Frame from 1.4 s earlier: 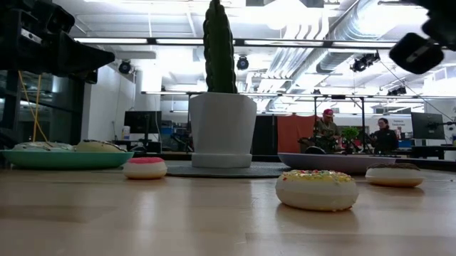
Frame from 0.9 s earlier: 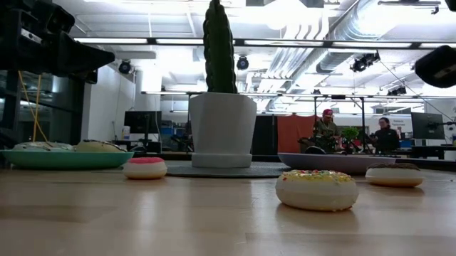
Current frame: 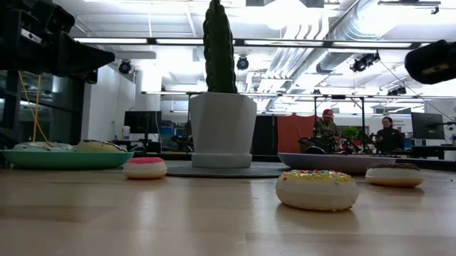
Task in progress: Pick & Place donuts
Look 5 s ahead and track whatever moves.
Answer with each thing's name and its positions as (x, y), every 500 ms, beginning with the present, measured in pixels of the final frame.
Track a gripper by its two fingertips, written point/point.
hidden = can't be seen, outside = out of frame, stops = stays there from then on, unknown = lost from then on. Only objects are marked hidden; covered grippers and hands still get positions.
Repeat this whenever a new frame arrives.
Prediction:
pale pink donut: hidden hidden hidden hidden hidden hidden hidden hidden (346, 80) (314, 96) (323, 117)
robot's right gripper: outside outside outside outside outside outside outside outside/(441, 142) (345, 75)/(329, 87) (312, 101)/(310, 104) (314, 123)/(323, 126)

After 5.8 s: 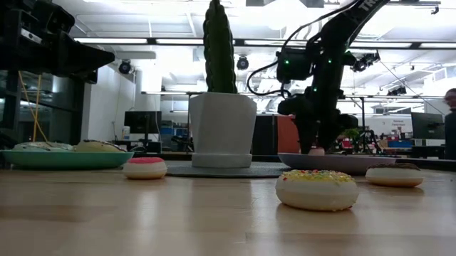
robot's right gripper: (306, 156)/(318, 158) (309, 158)/(325, 159) (305, 146)/(321, 149) (318, 107)/(319, 117) (351, 84)/(326, 96) (304, 94)/(283, 103) (226, 124)/(220, 129) (163, 132)/(167, 135) (162, 147)/(170, 145) (159, 146)/(168, 146) (152, 162)/(166, 158)

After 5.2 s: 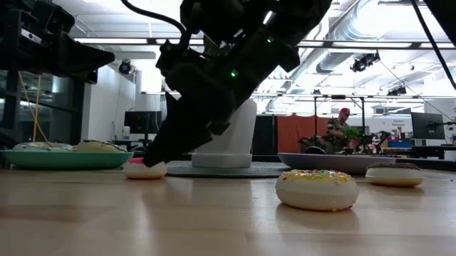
donut with bright pink icing: (145, 168) (145, 168) (145, 168) (144, 168) (145, 166) (149, 152) (153, 139) (209, 124) (293, 114) (313, 129) (309, 145)
robot's right gripper: (149, 162)/(161, 160) (142, 168)/(156, 164) (136, 172)/(152, 168) (139, 175)/(153, 167) (139, 174)/(150, 169) (140, 172)/(148, 167) (133, 146)/(142, 146) (205, 123)/(207, 126) (295, 114)/(293, 119) (316, 136)/(316, 138) (310, 151)/(312, 151)

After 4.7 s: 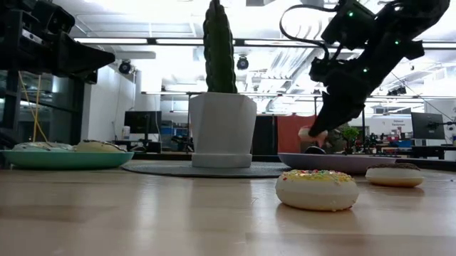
donut with bright pink icing: (313, 134) (307, 151) (305, 156) (305, 159) (305, 159) (305, 159) (305, 159) (305, 159) hidden hidden hidden
robot's right gripper: (312, 136)/(314, 138) (304, 155)/(307, 155) (300, 154)/(306, 152) (292, 148)/(300, 147) (280, 120)/(286, 124) (322, 87)/(308, 99) (375, 69)/(335, 84) (396, 109)/(337, 120) (357, 147)/(307, 145) (367, 143)/(311, 145) (367, 179)/(311, 170)

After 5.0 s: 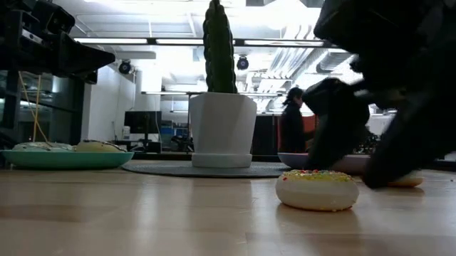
yellow donut with sprinkles: (317, 190) (317, 190) (316, 190) (313, 188) (320, 134) (342, 124) (363, 113) (361, 122) (352, 135) (348, 146) (346, 157)
robot's right gripper: (369, 182)/(311, 173) (354, 213)/(299, 195) (342, 223)/(293, 203) (329, 214)/(295, 199) (325, 148)/(297, 146) (346, 113)/(325, 118) (365, 117)/(349, 122) (359, 124)/(350, 127) (348, 141)/(349, 142) (344, 153)/(350, 153) (340, 166)/(347, 165)

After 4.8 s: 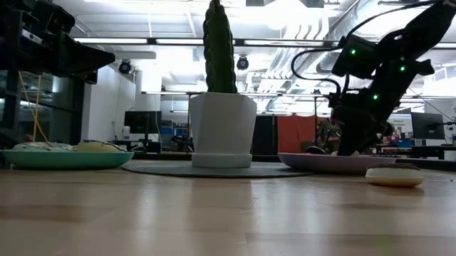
robot's right gripper: (340, 161)/(346, 161) (337, 166)/(343, 165) (333, 165)/(343, 165) (329, 159)/(339, 160) (338, 150)/(348, 150) (337, 126)/(344, 132) (358, 93)/(350, 108) (403, 60)/(377, 79) (454, 43)/(401, 60) outside/(398, 78) (434, 103)/(385, 110)

